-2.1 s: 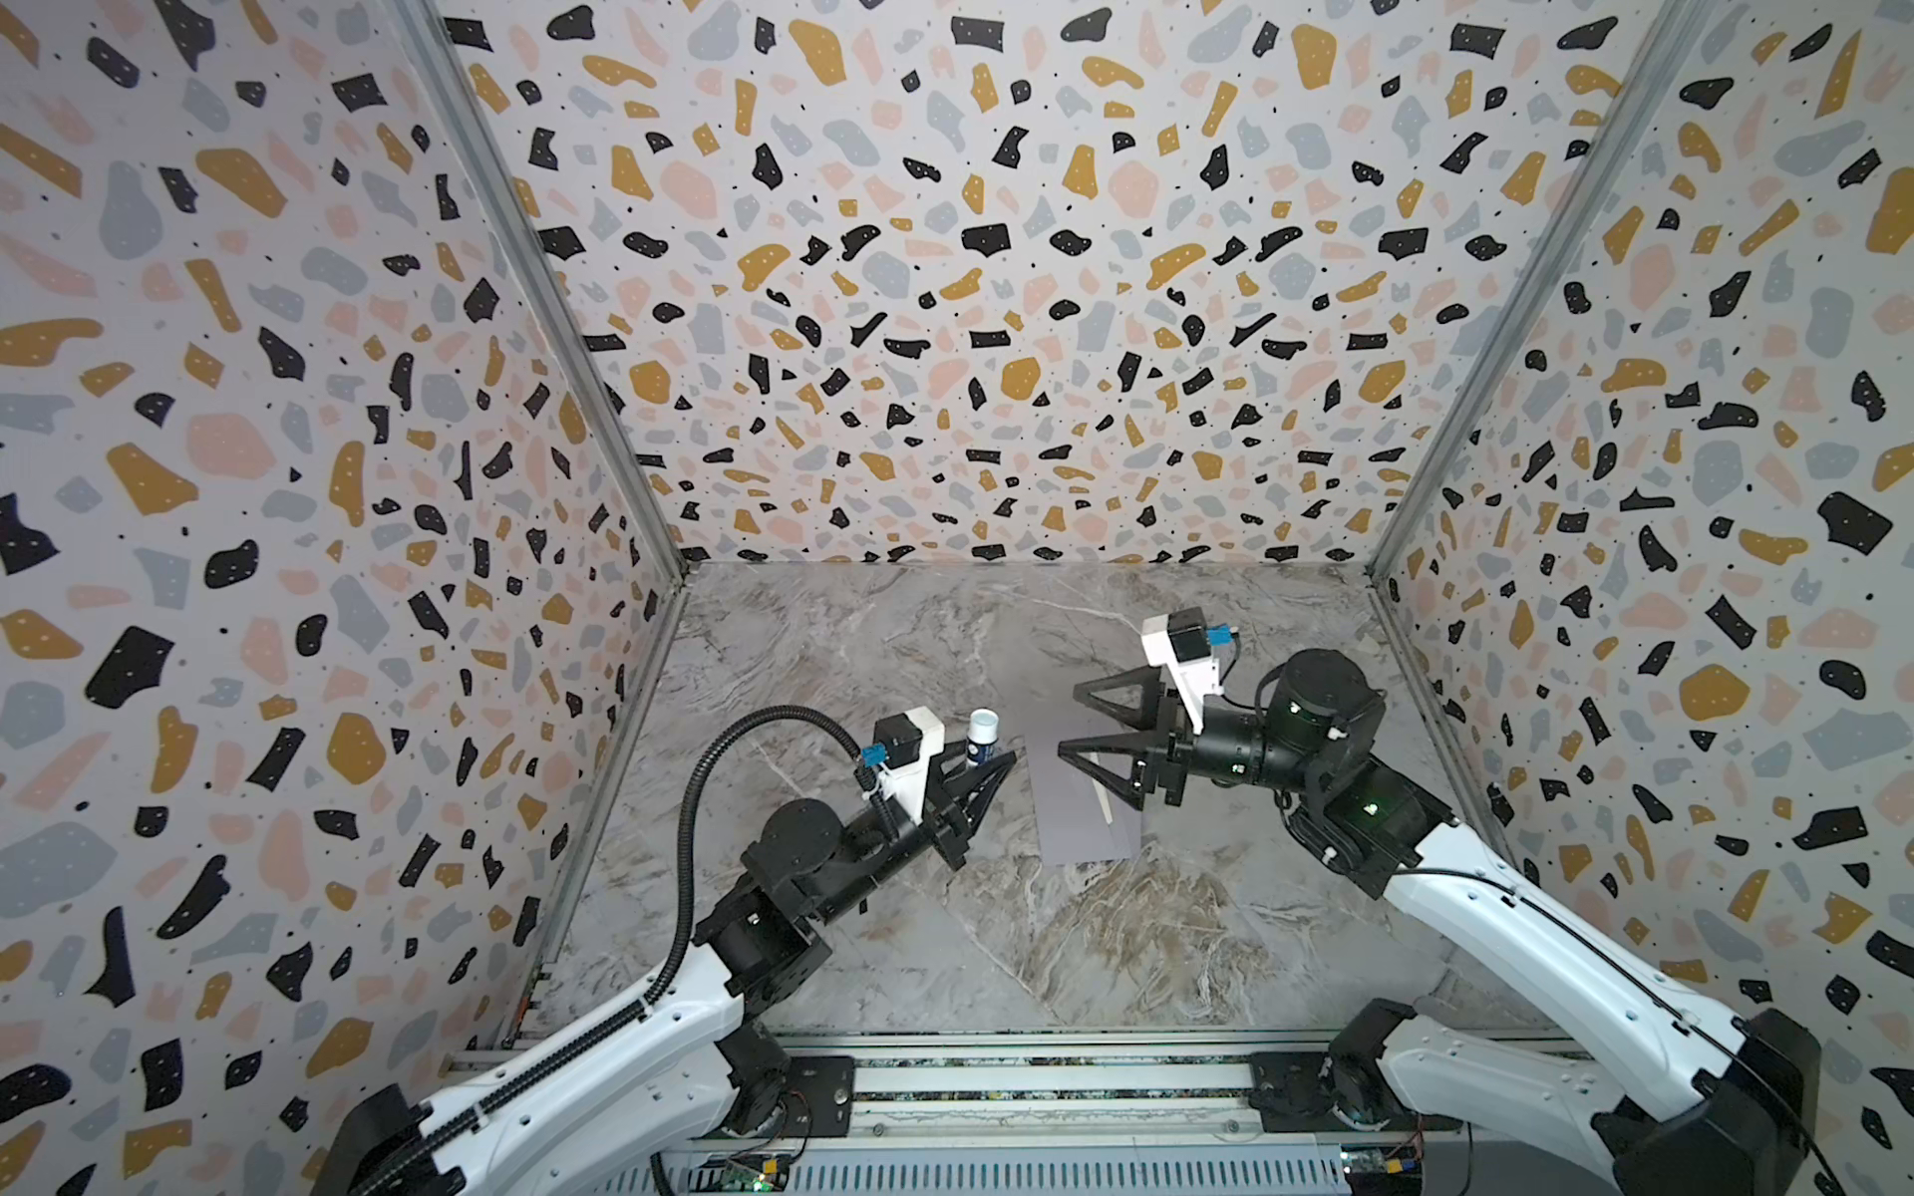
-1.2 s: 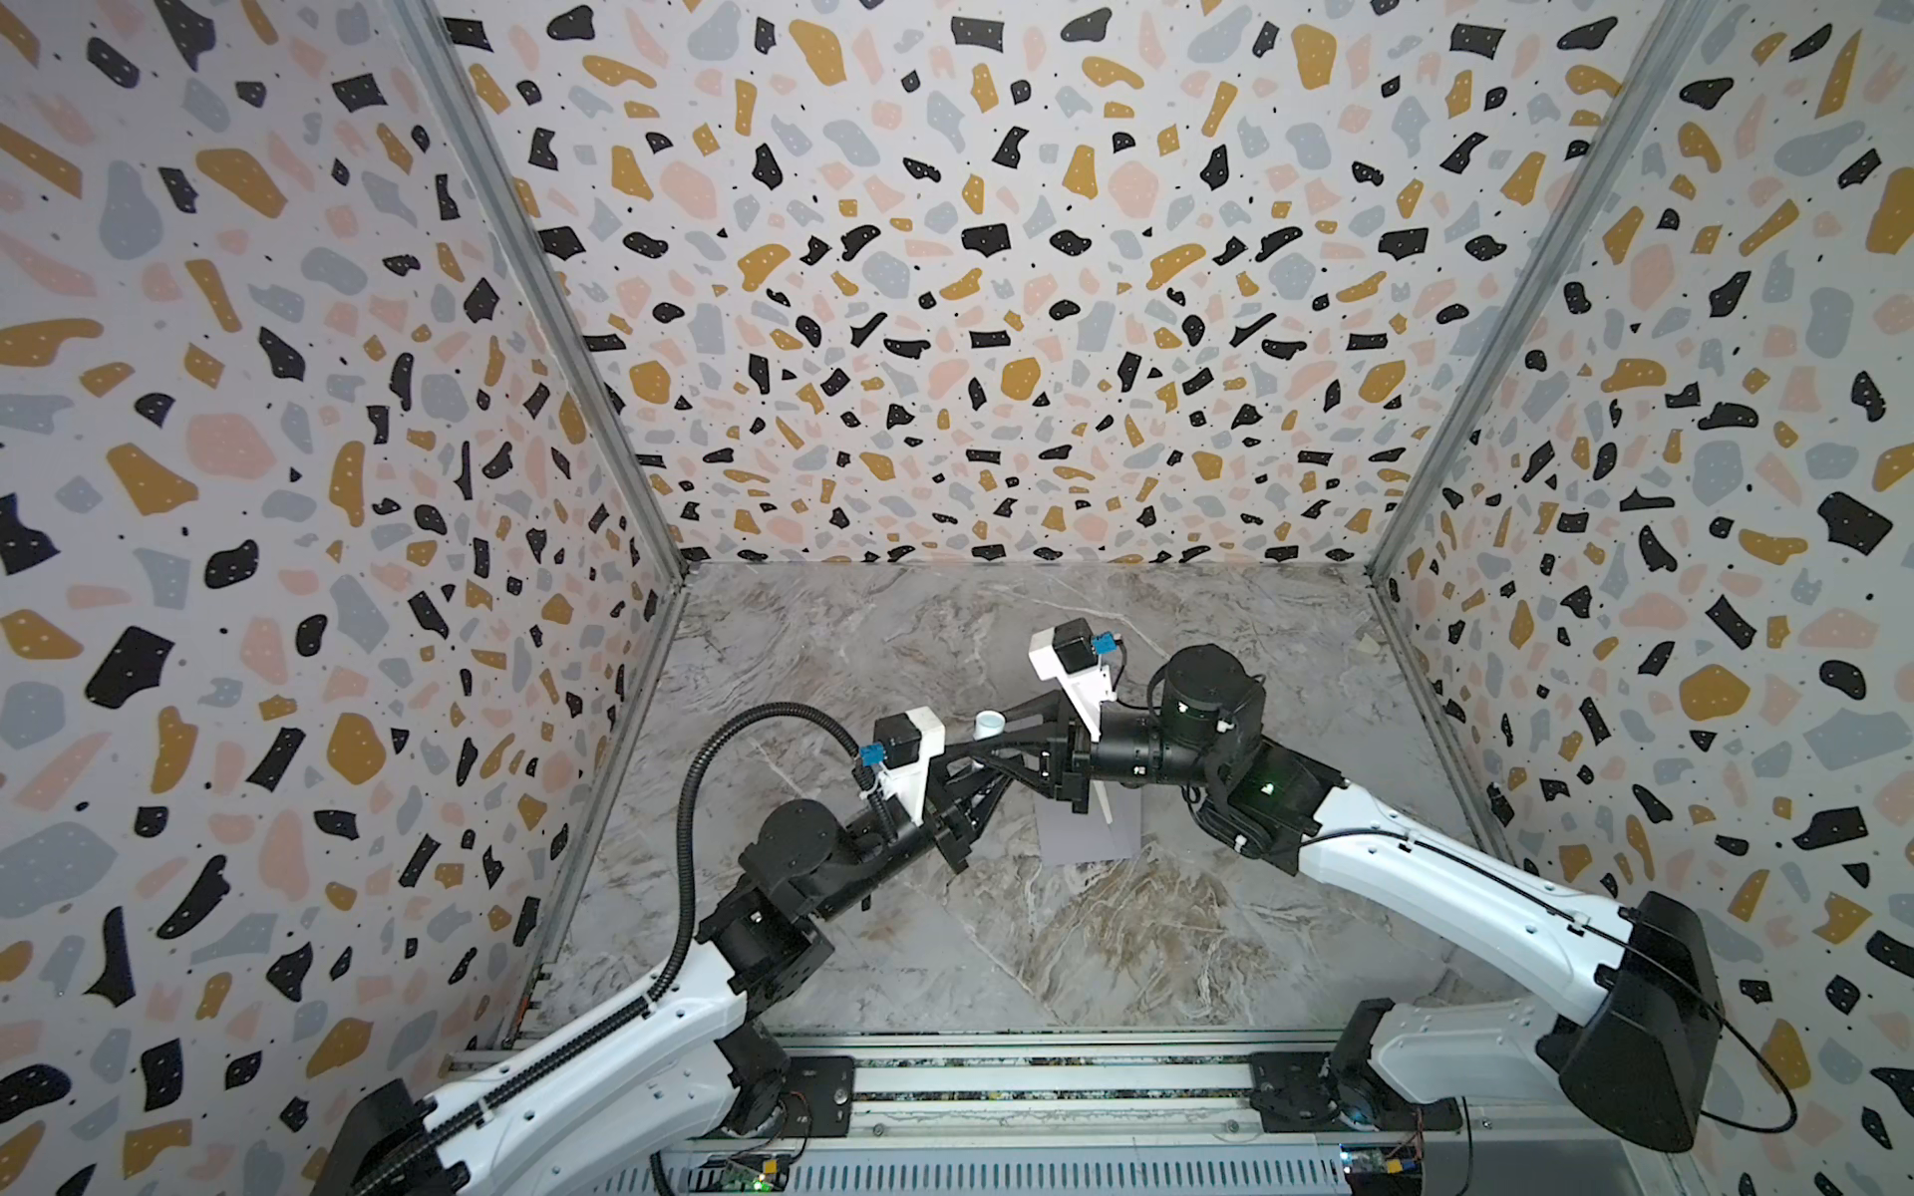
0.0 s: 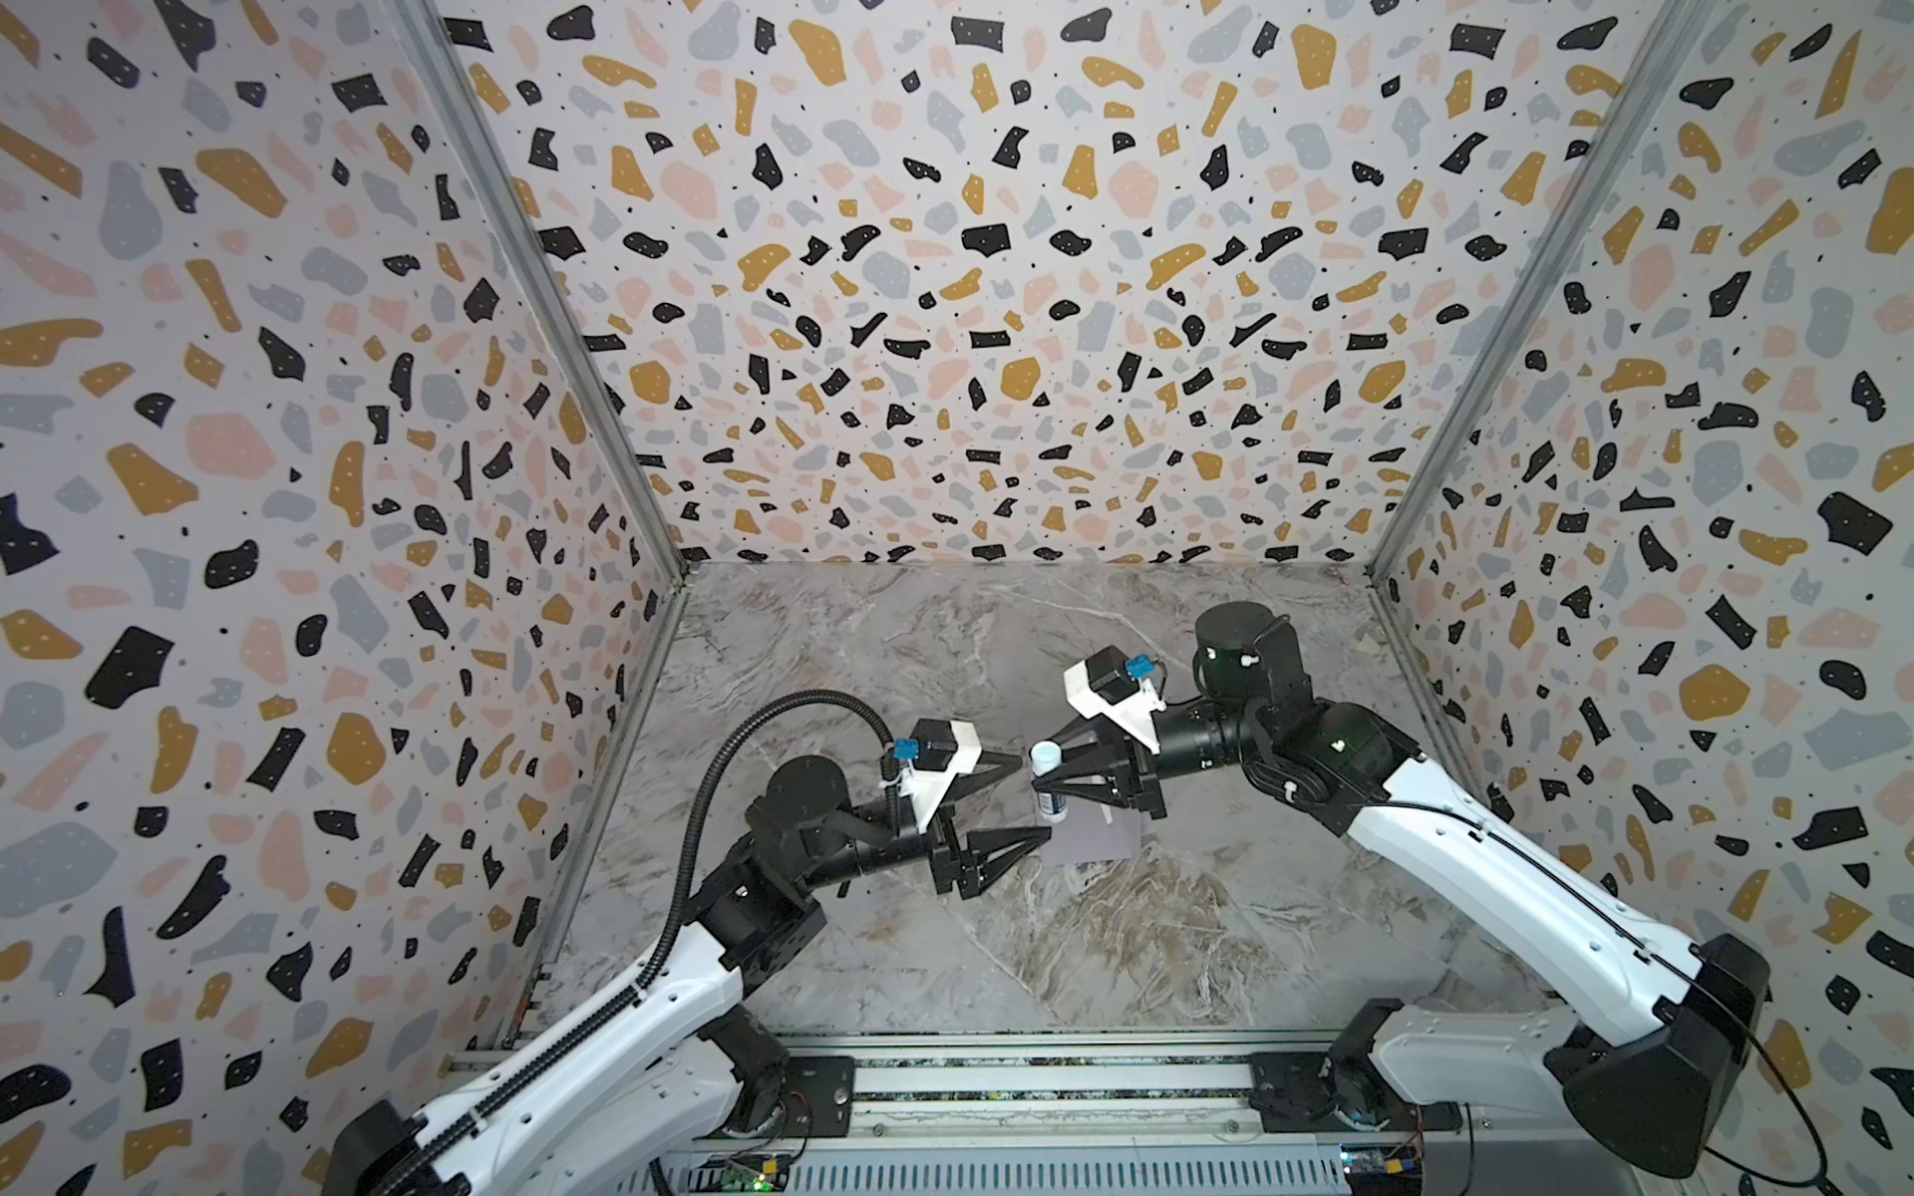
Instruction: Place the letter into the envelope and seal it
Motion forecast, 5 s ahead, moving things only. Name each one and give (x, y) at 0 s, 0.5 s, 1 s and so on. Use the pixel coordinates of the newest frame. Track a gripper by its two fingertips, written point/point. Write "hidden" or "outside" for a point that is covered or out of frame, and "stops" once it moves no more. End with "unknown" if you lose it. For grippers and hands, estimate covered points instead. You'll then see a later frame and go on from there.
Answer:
blue and white glue stick: (1047, 780) (1035, 789) (1031, 787) (1025, 774) (999, 731) (975, 697) (975, 695) (975, 694) (981, 693) (990, 692) (997, 694)
robot's left gripper: (1020, 764)/(1047, 831) (1033, 773)/(1051, 823) (1035, 779)/(1047, 812) (1035, 779)/(1043, 796) (995, 721)/(1007, 727) (982, 697)/(992, 695) (981, 694)/(990, 691) (981, 693)/(990, 690) (982, 692)/(991, 689) (991, 685)/(1000, 686) (1009, 699)/(1018, 706)
robot's right gripper: (1032, 780)/(1029, 758) (1017, 791)/(1015, 770) (1013, 791)/(1010, 770) (1012, 785)/(1010, 759) (1066, 780)/(1093, 709) (1034, 751)/(1080, 697) (1004, 751)/(1043, 705) (997, 734)/(1026, 702) (998, 722)/(1014, 704) (1011, 714)/(1021, 697) (1029, 738)/(1028, 722)

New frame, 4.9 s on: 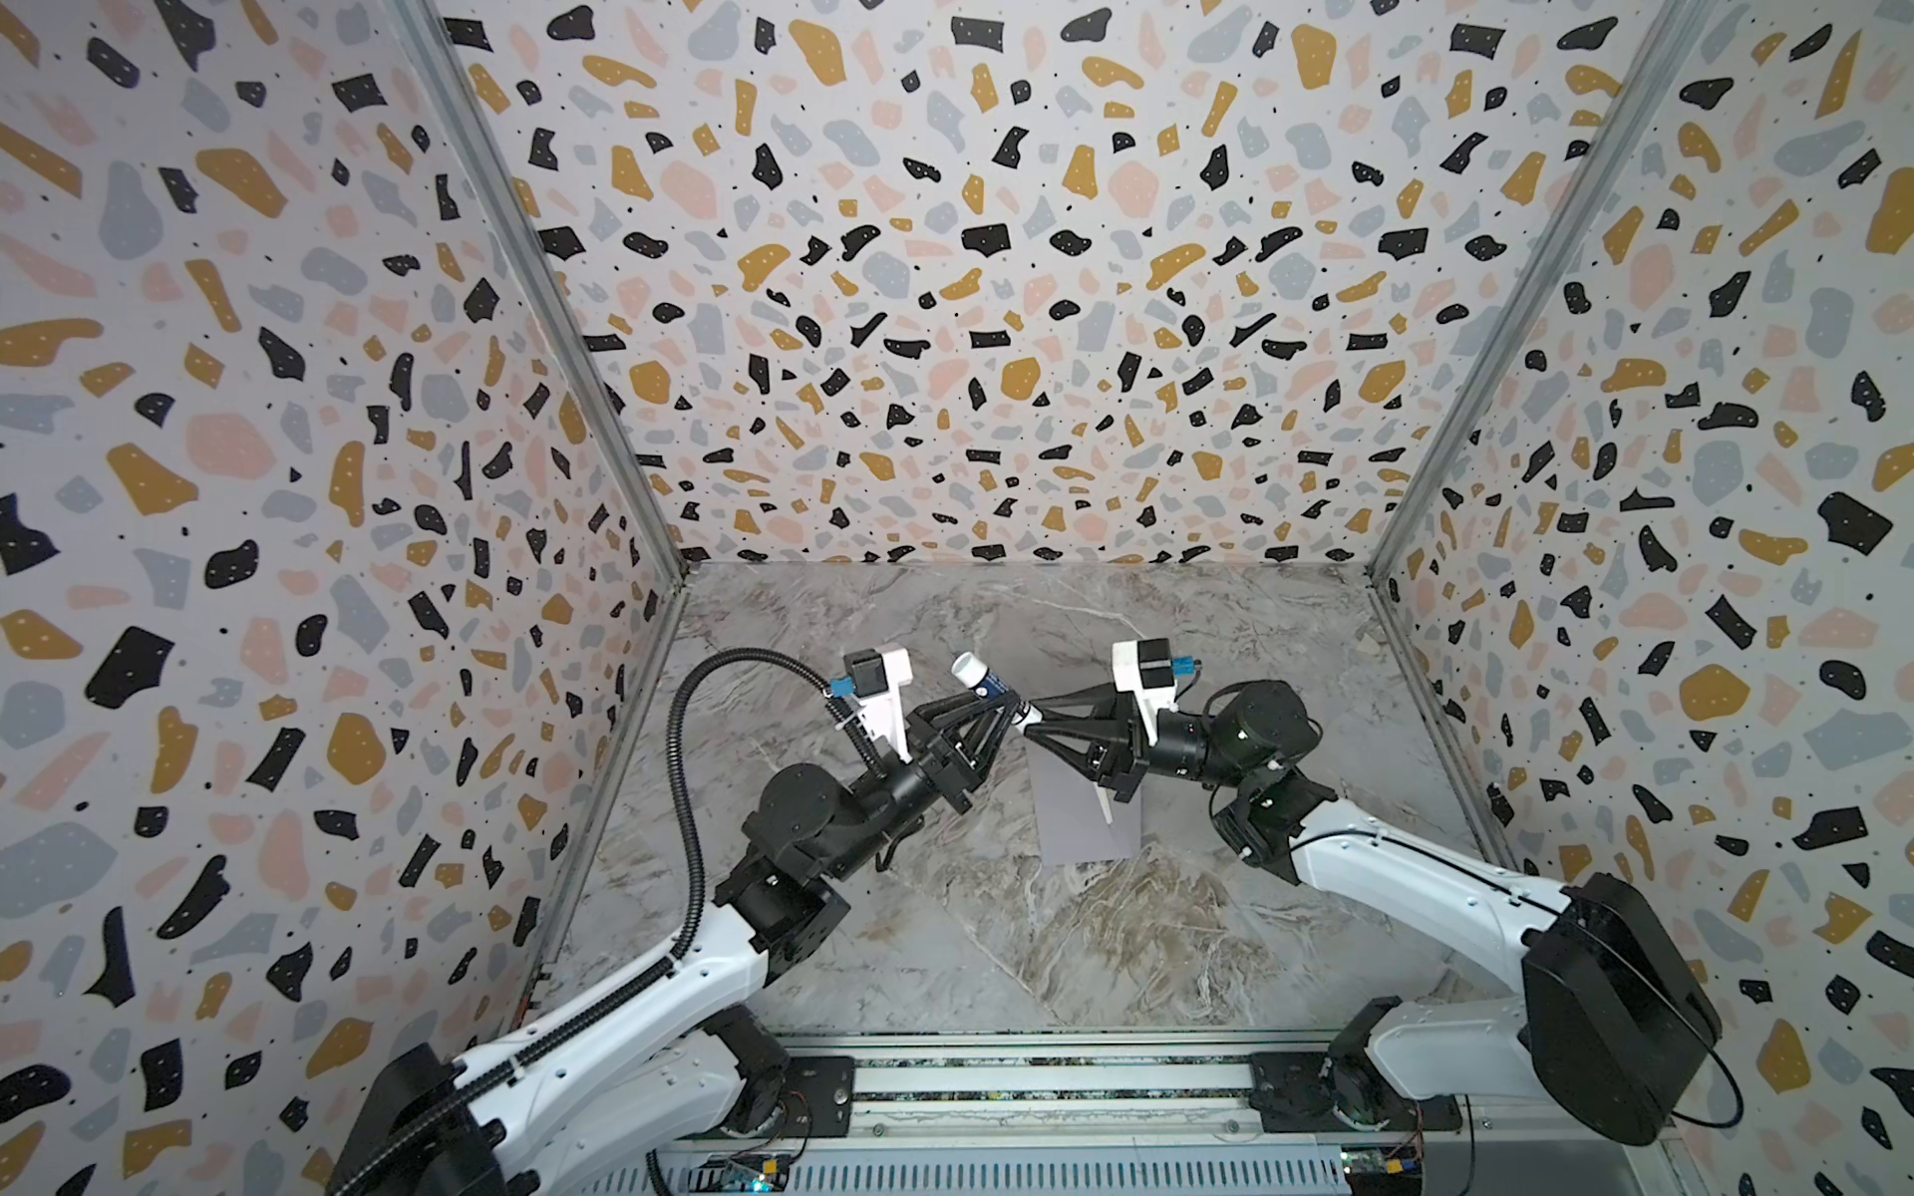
robot's right gripper: (1028, 730)/(1029, 713) (1026, 740)/(1029, 716) (1018, 768)/(1064, 704) (1012, 748)/(1049, 709) (1007, 728)/(1036, 701) (1012, 718)/(1027, 703) (1029, 731)/(1034, 711) (1028, 750)/(1030, 717) (1017, 749)/(1060, 700) (1015, 732)/(1042, 707) (1016, 718)/(1031, 705)

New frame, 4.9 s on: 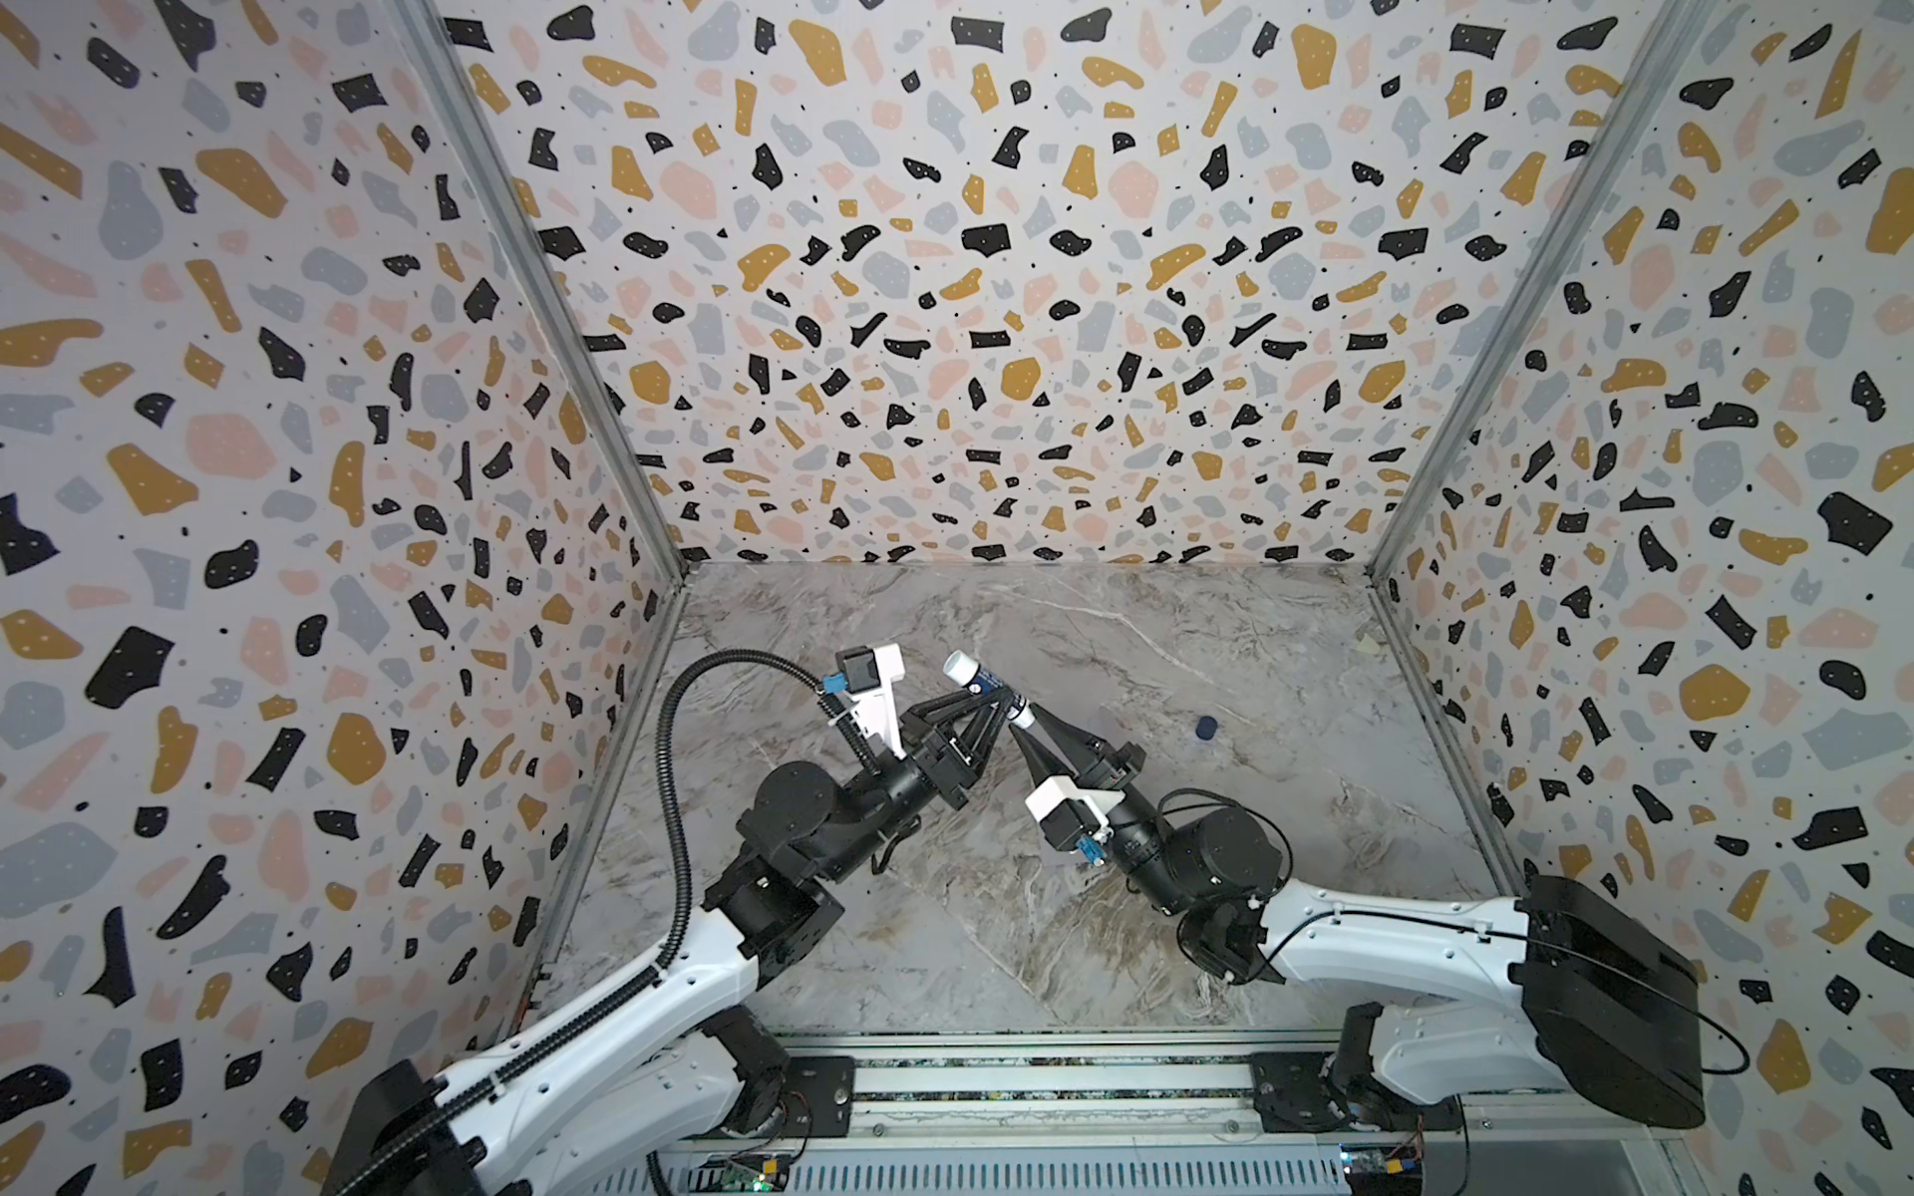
robot's right gripper: (1016, 718)/(1031, 705) (1038, 723)/(1044, 705) (1036, 742)/(1039, 710) (1023, 743)/(1062, 699) (1031, 725)/(1060, 697) (1033, 719)/(1049, 703) (1050, 727)/(1056, 707) (1053, 743)/(1052, 725) (1038, 754)/(1069, 705) (1031, 730)/(1054, 703) (1033, 724)/(1049, 705)

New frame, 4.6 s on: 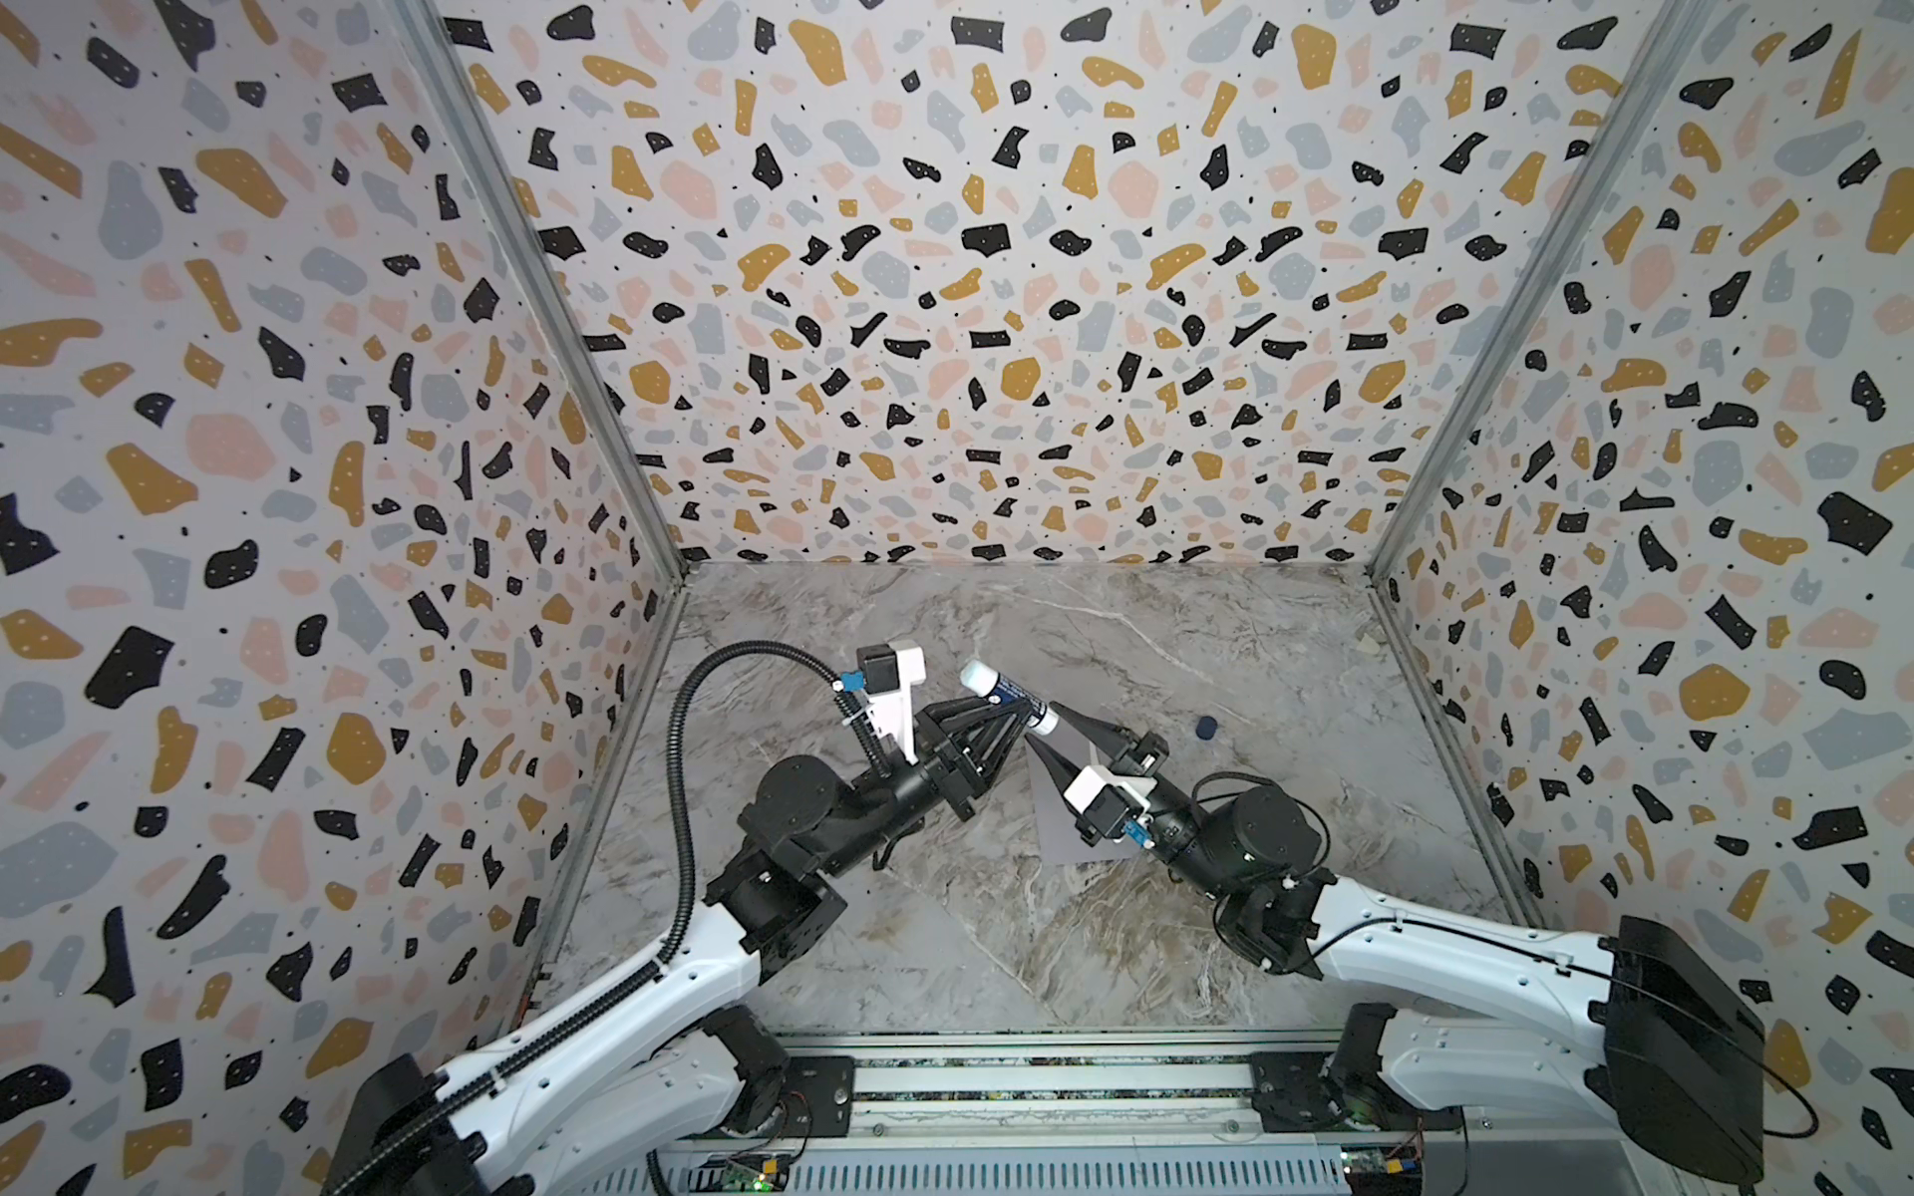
robot's right gripper: (1030, 729)/(1053, 702) (1035, 722)/(1050, 702) (1039, 745)/(1039, 725) (1037, 751)/(1037, 716) (1033, 755)/(1070, 705) (1035, 730)/(1060, 703) (1032, 722)/(1046, 705) (1045, 723)/(1055, 704) (1060, 728)/(1080, 681) (1129, 625)/(1169, 616) (1098, 686)/(1128, 684)

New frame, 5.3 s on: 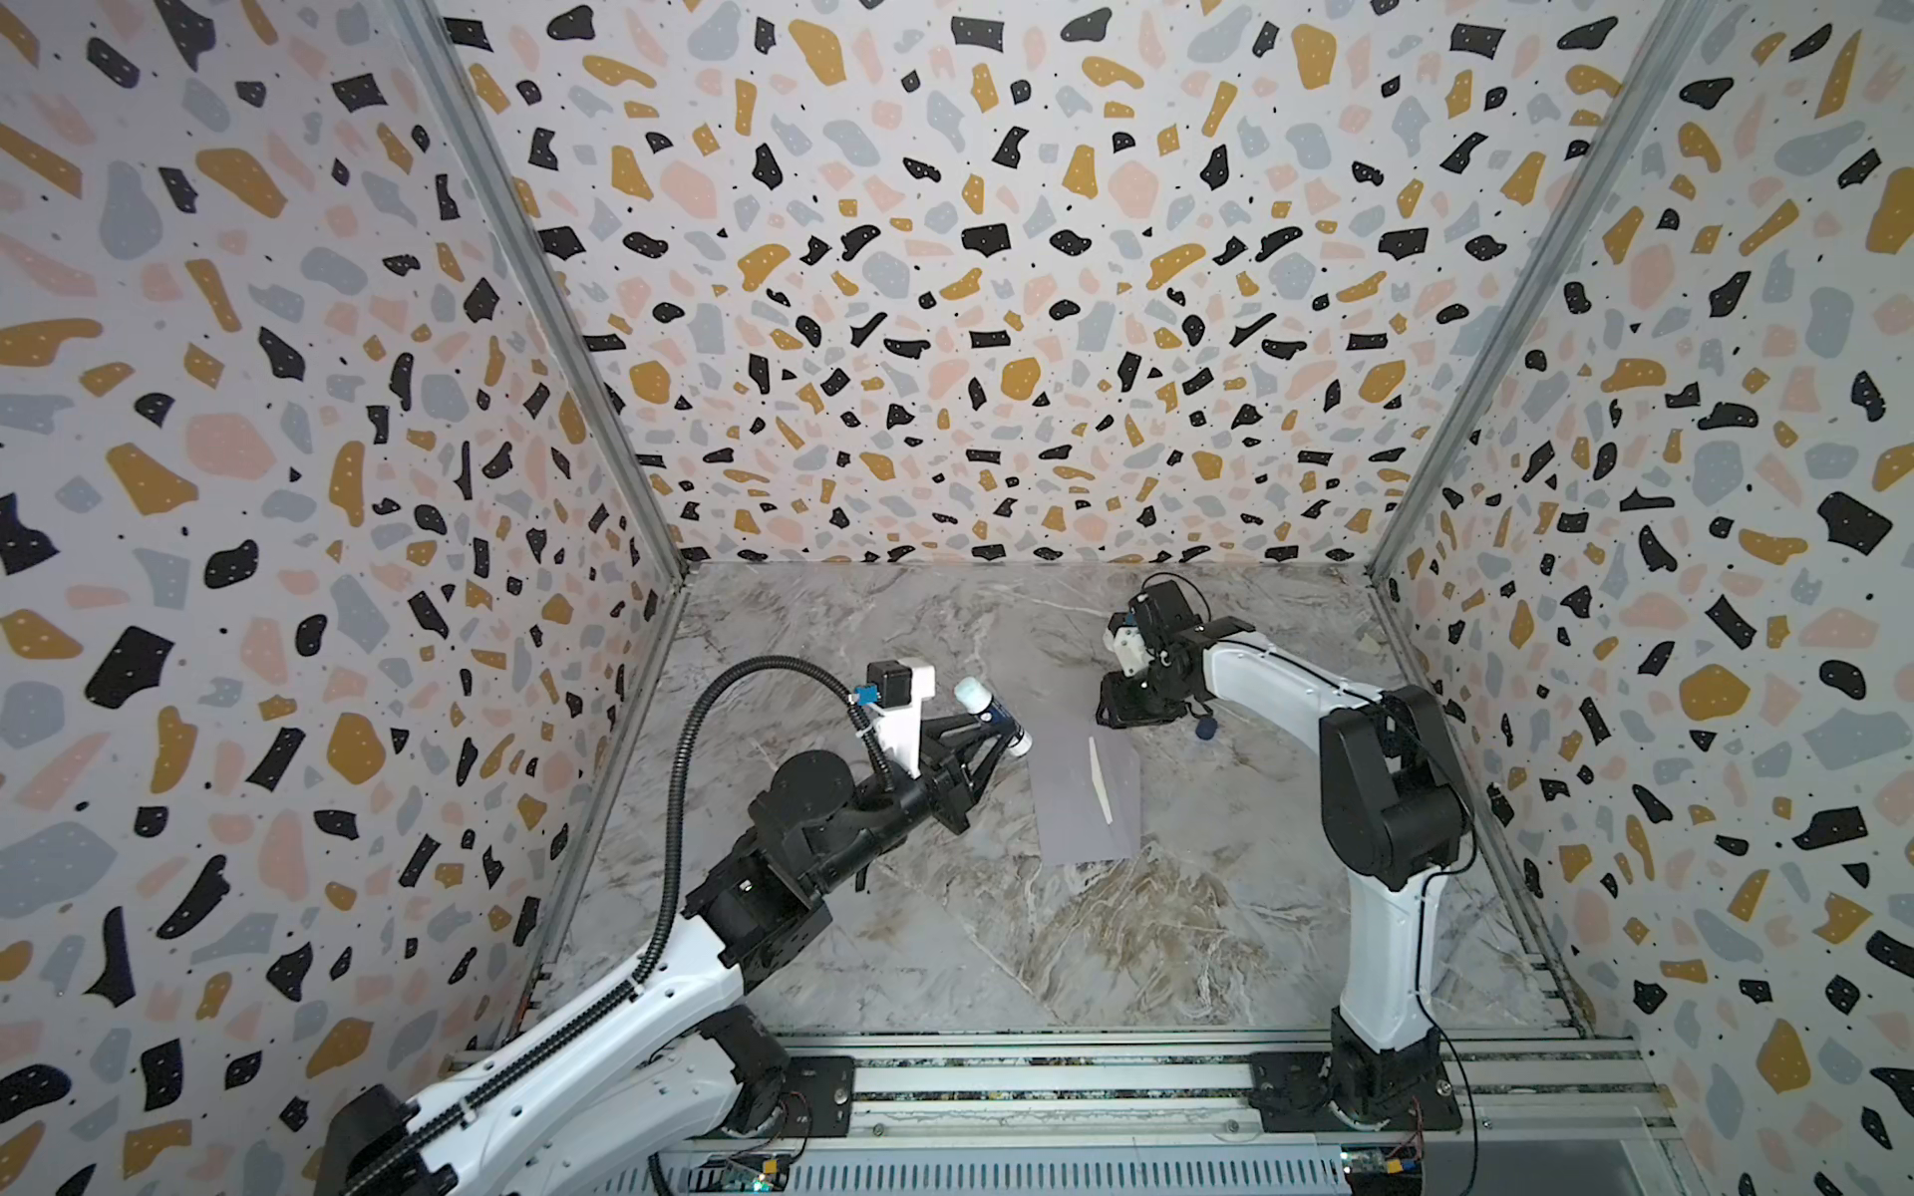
blue and white glue stick: (993, 715) (993, 715) (989, 715) (987, 715) (987, 715) (987, 715) (990, 716) (1001, 721) (1015, 725) (1028, 728) (1032, 730)
grey envelope with letter: (1086, 792) (1086, 792) (1073, 745) (1076, 711) (1086, 713) (1084, 762) (1081, 786) stops
robot's left gripper: (997, 717)/(1010, 724) (997, 717)/(1010, 724) (993, 716)/(1007, 723) (992, 715)/(1005, 723) (990, 715)/(1004, 722) (990, 715)/(1003, 723) (990, 716)/(1003, 724) (995, 717)/(1007, 722) (1025, 730)/(1035, 730) (1038, 738)/(1046, 736) (1041, 737)/(1049, 736)
robot's right gripper: (1098, 716)/(1123, 715) (1107, 735)/(1107, 735) (1089, 689)/(1089, 689) (1133, 701)/(1133, 701) (1150, 697)/(1150, 697) (1137, 773)/(1137, 774) (1125, 806)/(1129, 839) (1134, 753)/(1181, 776) (1090, 788)/(1152, 728) (1046, 786)/(1093, 729) (1039, 762)/(1073, 726)

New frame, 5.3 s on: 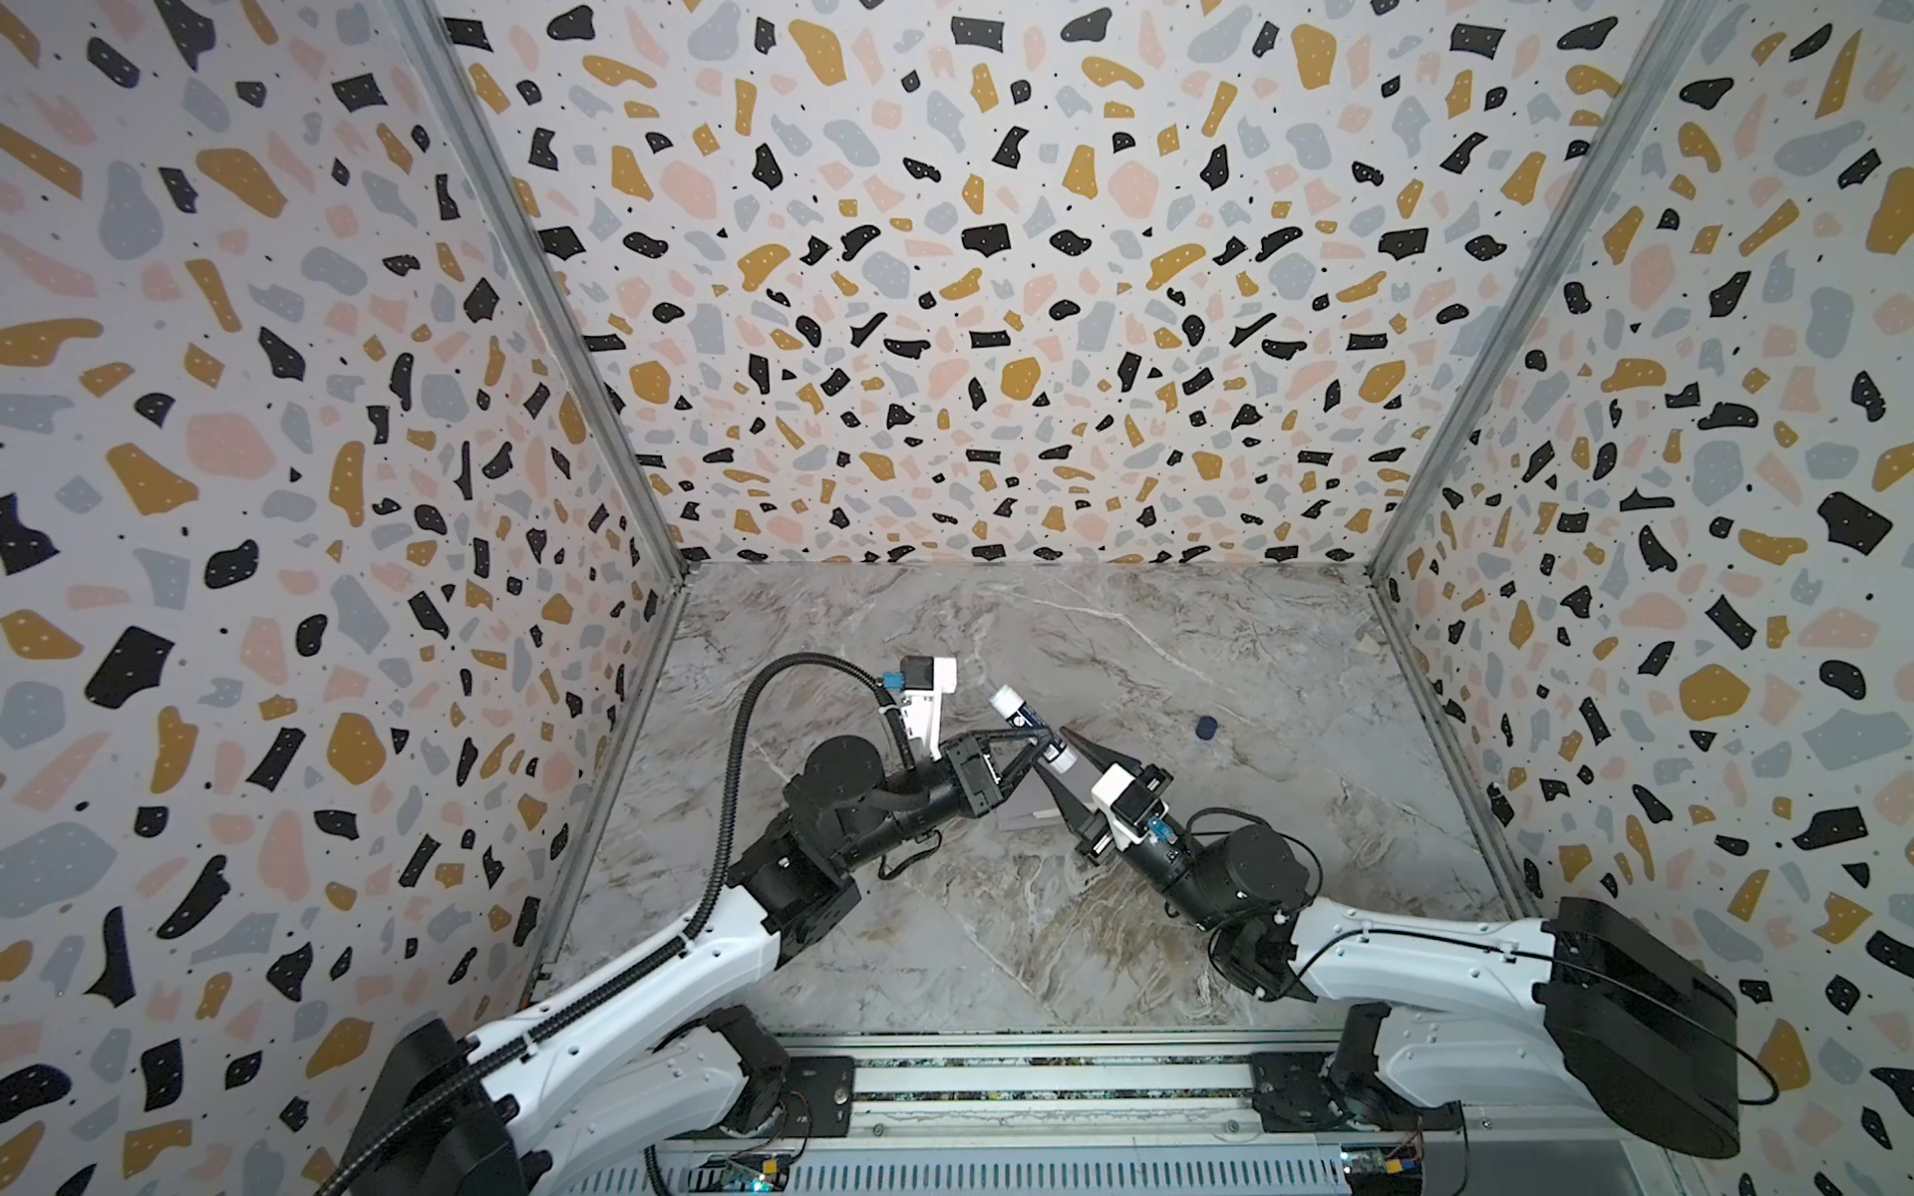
blue and white glue stick: (1032, 730) (1032, 730) (1051, 715) (1084, 713) (1125, 719) (1133, 732) stops
robot's left gripper: (1042, 737)/(1049, 736) (1043, 736)/(1050, 735) (1035, 733)/(1052, 733) (995, 715)/(1028, 723) (1016, 768)/(1037, 772) (1051, 819)/(1063, 823) (1057, 830)/(1065, 832) (1049, 862)/(1053, 863) (1054, 759)/(1069, 764) (1062, 803)/(1068, 805) (1050, 833)/(1055, 835)
robot's right gripper: (1035, 756)/(1061, 728) (1034, 744)/(1054, 724) (1045, 740)/(1062, 723) (1107, 639)/(1127, 628) (1120, 717)/(1136, 705) (1118, 738)/(1133, 727) (1127, 732)/(1143, 722) (1120, 754)/(1135, 744) stops

